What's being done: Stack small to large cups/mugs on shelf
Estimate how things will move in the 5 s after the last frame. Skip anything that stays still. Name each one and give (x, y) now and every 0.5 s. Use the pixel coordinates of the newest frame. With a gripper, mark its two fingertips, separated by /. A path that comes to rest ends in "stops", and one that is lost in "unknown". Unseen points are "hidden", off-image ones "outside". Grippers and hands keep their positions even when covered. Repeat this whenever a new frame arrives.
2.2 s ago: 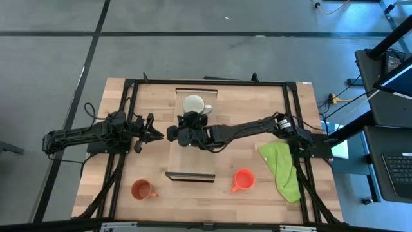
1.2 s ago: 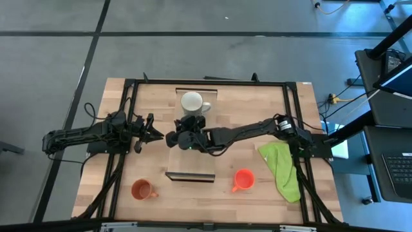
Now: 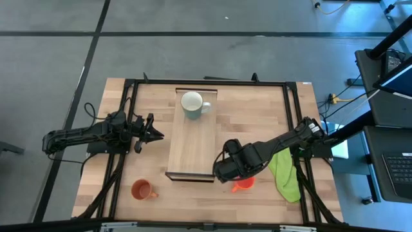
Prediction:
robot's left gripper: (164, 137)/(163, 138) (164, 137)/(163, 139) (163, 136)/(162, 137) (156, 128)/(155, 129) (144, 133)/(143, 134) (134, 131)/(133, 132) (132, 142)/(132, 143) (130, 123)/(130, 124) (85, 103)/(81, 105) (94, 33)/(93, 35) (147, 72)/(146, 74)
robot's right gripper: (230, 164)/(236, 161) (226, 156)/(236, 152) (227, 160)/(236, 156) (226, 158)/(235, 154) (231, 127)/(240, 122) (261, 109)/(265, 108) (257, 116)/(260, 116) (258, 115)/(262, 114) (258, 115)/(262, 114) (258, 115)/(261, 114) (257, 118)/(260, 117)

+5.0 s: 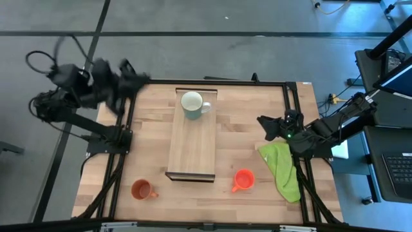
robot's left gripper: (149, 79)/(149, 81) (132, 165)/(130, 167) (126, 159)/(125, 161) (124, 176)/(124, 178) (133, 176)/(134, 178) (134, 179)/(134, 185) (136, 181)/(137, 187) (132, 181)/(135, 187) (130, 185)/(135, 189) (133, 181)/(134, 182) (135, 176)/(135, 176)

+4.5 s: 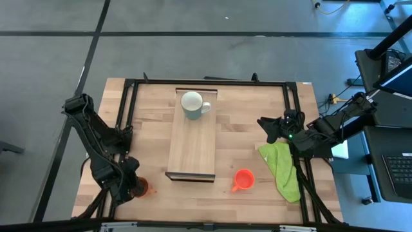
terracotta mug: (141, 188) (142, 183) (147, 169) (159, 142) (174, 135) (189, 132) (189, 133) (191, 134) stops
robot's left gripper: (133, 181)/(134, 182) (135, 176)/(135, 176) (131, 169)/(131, 169) (146, 137)/(146, 137) (174, 131)/(174, 131) (181, 125)/(181, 125) (180, 127)/(180, 127) (183, 127)/(183, 127) (182, 124)/(184, 126) (177, 123)/(179, 125) (177, 150)/(179, 152)
robot's right gripper: (257, 120)/(261, 118) (257, 120)/(261, 118) (257, 120)/(261, 118) (254, 120)/(257, 119) (255, 117)/(258, 115) (258, 115)/(261, 114) (257, 117)/(260, 115) (257, 117)/(260, 116) (256, 118)/(259, 116) (248, 156)/(250, 152) (237, 135)/(238, 134)

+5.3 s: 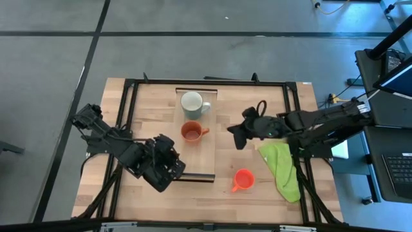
robot's left gripper: (176, 152)/(179, 154) (177, 144)/(180, 145) (177, 142)/(180, 144) (177, 142)/(179, 144) (176, 140)/(178, 141) (177, 137)/(179, 138) (177, 134)/(180, 135) (176, 137)/(178, 139) (176, 152)/(178, 153) (174, 158)/(176, 160) (161, 168)/(162, 171)
robot's right gripper: (227, 129)/(228, 129) (213, 129)/(213, 129) (210, 123)/(210, 123) (206, 126)/(206, 126) (206, 128)/(206, 128) (206, 129)/(206, 129) (206, 129)/(206, 129) (207, 125)/(207, 125) (235, 123)/(235, 121) (262, 154)/(263, 152) (249, 179)/(255, 176)

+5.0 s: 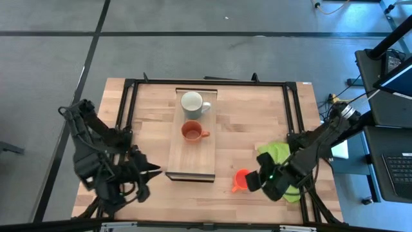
robot's left gripper: (161, 168)/(162, 171) (141, 164)/(141, 168) (139, 162)/(139, 165) (137, 159)/(136, 162) (135, 159)/(134, 162) (135, 159)/(135, 162) (135, 159)/(135, 162) (137, 154)/(137, 158) (145, 157)/(145, 160) (148, 162)/(148, 165) (147, 163)/(148, 166)
robot's right gripper: (249, 179)/(255, 176) (242, 186)/(248, 185) (258, 185)/(265, 184) (246, 185)/(253, 185) (246, 187)/(253, 187) (250, 184)/(258, 184) (254, 181)/(258, 181) (256, 174)/(256, 173) (241, 169)/(242, 168) (240, 166)/(240, 165) (240, 170)/(239, 169)

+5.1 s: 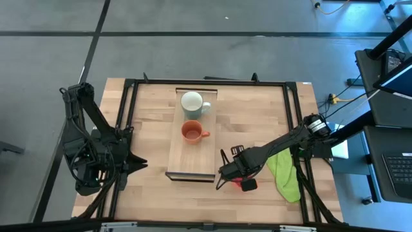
small bright orange cup: (243, 179) (243, 179) (243, 179) (243, 179) (243, 179) (241, 179) (242, 179) (240, 175) (225, 165) (207, 158) (193, 160)
robot's left gripper: (147, 163)/(148, 166) (147, 164)/(147, 167) (147, 164)/(147, 167) (145, 167)/(146, 170) (144, 171)/(144, 174) (144, 171)/(143, 174) (146, 168)/(146, 171) (148, 165)/(148, 168) (148, 165)/(148, 168) (149, 163)/(150, 166) (151, 159)/(152, 162)
robot's right gripper: (240, 171)/(240, 170) (239, 172)/(239, 169) (245, 162)/(246, 155) (251, 179)/(256, 175) (250, 178)/(256, 176) (246, 179)/(252, 177) (248, 178)/(250, 178) (248, 175)/(249, 175) (239, 153)/(239, 153) (215, 154)/(216, 153) (202, 154)/(202, 154)

